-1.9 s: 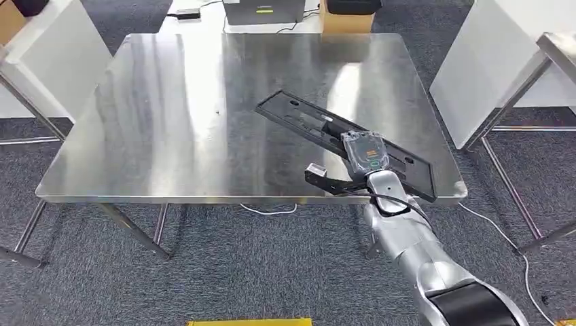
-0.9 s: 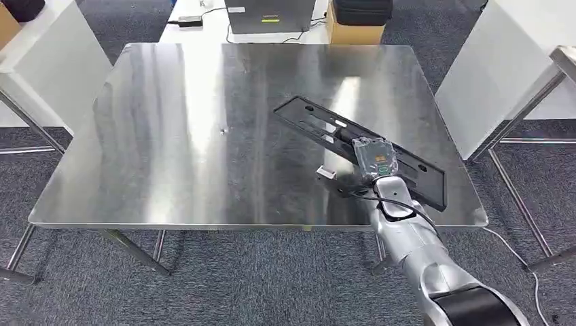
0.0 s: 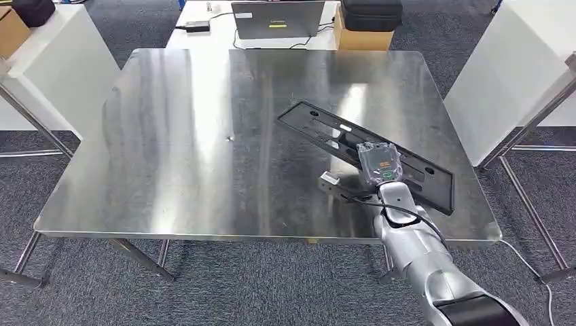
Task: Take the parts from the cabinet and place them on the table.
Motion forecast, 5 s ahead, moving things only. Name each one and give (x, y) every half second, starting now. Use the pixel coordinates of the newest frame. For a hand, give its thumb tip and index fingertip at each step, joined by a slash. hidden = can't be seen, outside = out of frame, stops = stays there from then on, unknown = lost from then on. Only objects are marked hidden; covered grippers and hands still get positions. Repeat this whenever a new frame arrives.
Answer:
black plastic panel: (369, 157) (366, 166) (362, 169) (359, 169) (357, 168) (357, 168) (356, 168) (350, 166) (341, 153) (340, 134) (339, 115)
five-fingered robot hand: (358, 159)/(360, 145) (347, 166)/(352, 134) (335, 175)/(350, 138) (328, 175)/(335, 149) (350, 185)/(362, 155) (389, 203)/(419, 156) (417, 223)/(449, 167) (407, 233)/(436, 186) (381, 229)/(427, 193) (376, 233)/(431, 201) (372, 236)/(436, 208)

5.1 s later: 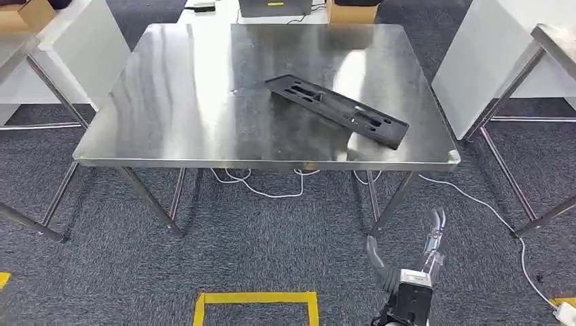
black plastic panel: (338, 111) (348, 90) (346, 74) (354, 56) (344, 44) (351, 29) (345, 20) (341, 15) (337, 11) (344, 9) (333, 8)
robot's right hand: (400, 221) (392, 222) outside outside outside outside outside outside stops

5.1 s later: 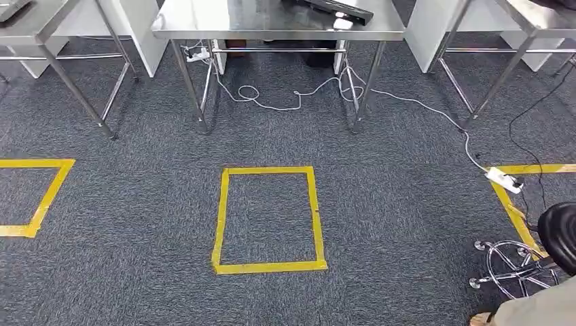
black plastic panel: (330, 7) (275, 6) (215, 7) (154, 14) (99, 20) (46, 37) (18, 46) hidden hidden hidden hidden
human hand on the left: outside outside (485, 163)/(465, 164) (434, 136)/(416, 140) (398, 119)/(382, 125) (355, 107)/(343, 114) (326, 97)/(315, 105) (286, 95)/(276, 104) (232, 97)/(223, 107) (136, 107)/(127, 118) (66, 118)/(60, 131)
human hand on the right: outside outside outside outside (523, 165)/(509, 152) (480, 139)/(467, 130) (442, 117)/(431, 108) (401, 101)/(390, 95) (360, 87)/(348, 82) (327, 72)/(313, 68) (298, 60)/(284, 59)

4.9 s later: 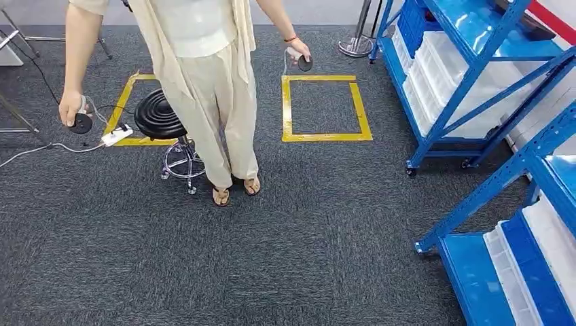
human hand on the left: (78, 113)/(70, 126) (18, 135)/(20, 150) outside outside outside outside outside outside outside outside outside
human hand on the right: (308, 61)/(293, 60) (259, 55)/(247, 56) (206, 65)/(192, 67) (150, 80)/(134, 83) (88, 101)/(70, 105) (53, 116)/(34, 122) outside outside outside outside outside

